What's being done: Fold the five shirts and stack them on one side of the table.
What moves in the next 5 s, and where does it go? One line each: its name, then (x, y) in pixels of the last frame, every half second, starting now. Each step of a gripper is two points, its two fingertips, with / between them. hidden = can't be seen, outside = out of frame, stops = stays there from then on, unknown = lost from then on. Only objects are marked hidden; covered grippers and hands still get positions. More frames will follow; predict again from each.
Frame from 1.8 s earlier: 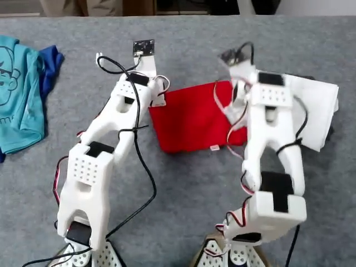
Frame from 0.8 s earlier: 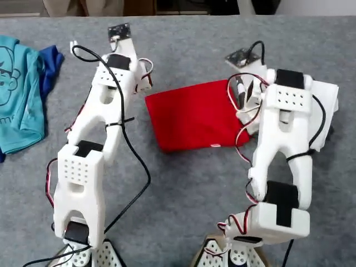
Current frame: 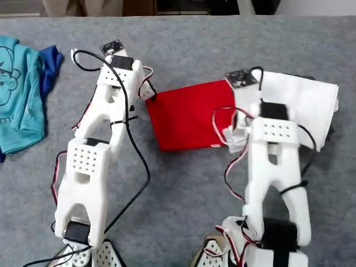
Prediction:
red shirt: (196, 116) (196, 116) (196, 116) (193, 113) (197, 105) (250, 102) (278, 103) (284, 106) stops
teal printed shirt: (11, 95) (11, 95) (11, 95) (11, 95) (11, 95) (11, 95) (11, 95) (11, 95) (11, 94) (11, 94) (26, 103)
left gripper: (154, 100)/(132, 110) (156, 102)/(134, 110) (156, 102)/(134, 110) (151, 99)/(130, 108) (133, 89)/(112, 101) (130, 89)/(110, 102) (129, 90)/(109, 102) (131, 87)/(110, 97) (104, 94)/(87, 101) (58, 109)/(49, 113) (46, 128)/(41, 130)
right gripper: (239, 150)/(260, 142) (224, 140)/(244, 136) (219, 129)/(229, 127) (218, 123)/(223, 122) (229, 109)/(234, 108) (285, 106)/(290, 106) (316, 107)/(320, 108) (329, 111)/(338, 111) (328, 112)/(341, 110) (318, 109)/(333, 106) (311, 111)/(328, 108)

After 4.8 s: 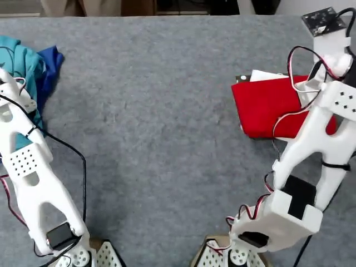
teal printed shirt: (11, 93) (48, 118) (85, 143) (106, 158) (117, 166) (120, 164) (142, 156) (178, 151) (179, 152) (179, 152) (175, 152)
left gripper: (30, 118)/(26, 120) (69, 142)/(65, 144) (108, 167)/(103, 169) (92, 172)/(79, 178) (39, 163)/(12, 178) (34, 166)/(9, 182) (46, 167)/(18, 181) (89, 165)/(55, 172) (142, 193)/(118, 185) (153, 197)/(135, 185) (145, 185)/(137, 180)
right gripper: (311, 107)/(328, 104) (310, 118)/(328, 114) (309, 129)/(327, 123) (263, 134)/(280, 123) (188, 135)/(200, 117) (133, 148)/(140, 137) (168, 136)/(172, 132) (217, 139)/(222, 134) (217, 145)/(226, 136) (212, 150)/(223, 141) (210, 150)/(217, 145)

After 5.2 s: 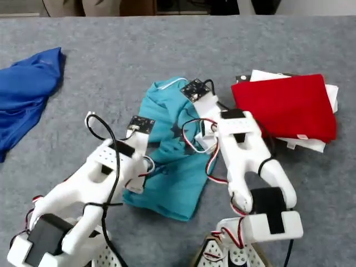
teal printed shirt: (173, 151) (152, 145) (131, 139) (114, 136) (115, 140) (117, 147) (128, 160) (146, 168) (153, 172) (155, 173) (156, 173)
left gripper: (139, 182)/(135, 179) (112, 165)/(108, 164) (86, 149)/(81, 149) (68, 139)/(62, 139) (77, 149)/(72, 150) (68, 152)/(62, 153) (54, 149)/(41, 154) (61, 145)/(38, 154) (76, 137)/(55, 148) (83, 131)/(66, 143) (87, 137)/(76, 144)
right gripper: (209, 150)/(214, 147) (192, 143)/(197, 139) (176, 136)/(180, 132) (159, 130)/(164, 124) (153, 129)/(158, 123) (161, 140)/(165, 136) (180, 167)/(183, 162) (200, 183)/(202, 178) (208, 183)/(212, 173) (201, 174)/(211, 157) (192, 168)/(202, 156)

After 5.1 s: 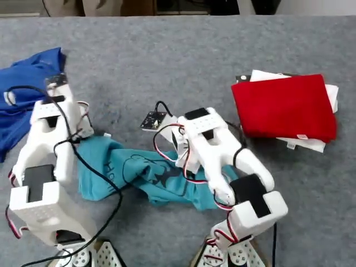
teal printed shirt: (156, 174) (150, 156) (144, 137) (150, 145) (155, 147) (156, 145) (156, 145) (156, 145) (157, 142) (158, 138) (159, 136)
left gripper: (87, 138)/(78, 144) (80, 139)/(76, 142) (73, 129)/(60, 141) (73, 133)/(60, 145) (75, 134)/(63, 147) (77, 135)/(65, 150) stops
right gripper: (191, 169)/(201, 157) (179, 122)/(183, 118) (171, 91)/(176, 87) (184, 120)/(191, 114) (201, 140)/(211, 129) (190, 100)/(205, 90) (182, 110)/(197, 100) (183, 118)/(190, 113) (178, 107)/(185, 102) (173, 96)/(180, 92) (172, 92)/(179, 88)

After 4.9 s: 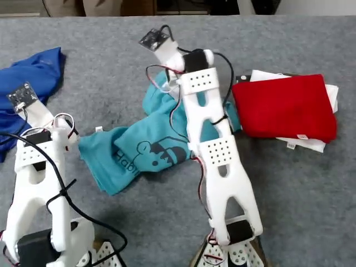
teal printed shirt: (159, 136) (159, 137) (160, 139) (160, 139) (160, 139) (160, 139) (160, 138) (162, 130) (169, 112) (174, 114) (179, 145)
left gripper: (78, 134)/(67, 149) (78, 134)/(67, 149) (78, 134)/(67, 149) (78, 134)/(67, 149) (78, 134)/(67, 149) (78, 134)/(67, 149) (78, 134)/(67, 149) (78, 134)/(67, 149) (74, 130)/(62, 145) (73, 125)/(57, 140) (105, 125)/(84, 136)
right gripper: (170, 87)/(176, 83) (181, 112)/(192, 104) (191, 130)/(204, 120) (188, 114)/(202, 104) (181, 96)/(195, 88) (177, 91)/(187, 85) (178, 87)/(184, 83) (181, 64)/(187, 61) (204, 25)/(211, 23) (233, 40)/(240, 37) (240, 122)/(246, 117)

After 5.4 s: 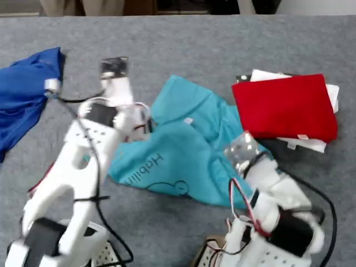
teal printed shirt: (185, 151) (184, 153) (183, 154) (180, 155) (178, 155) stops
left gripper: (150, 139)/(125, 142) (149, 164)/(131, 163) (149, 188)/(135, 182) (150, 194)/(131, 184) (148, 151)/(124, 150) (152, 133)/(128, 138) (155, 133)/(132, 138) (158, 137)/(137, 141) (155, 138)/(138, 140) (148, 135)/(136, 137) (142, 133)/(135, 133)
right gripper: (254, 167)/(260, 162) (257, 169)/(263, 165) (257, 169)/(263, 165) (243, 162)/(253, 156) (238, 161)/(251, 156) stops

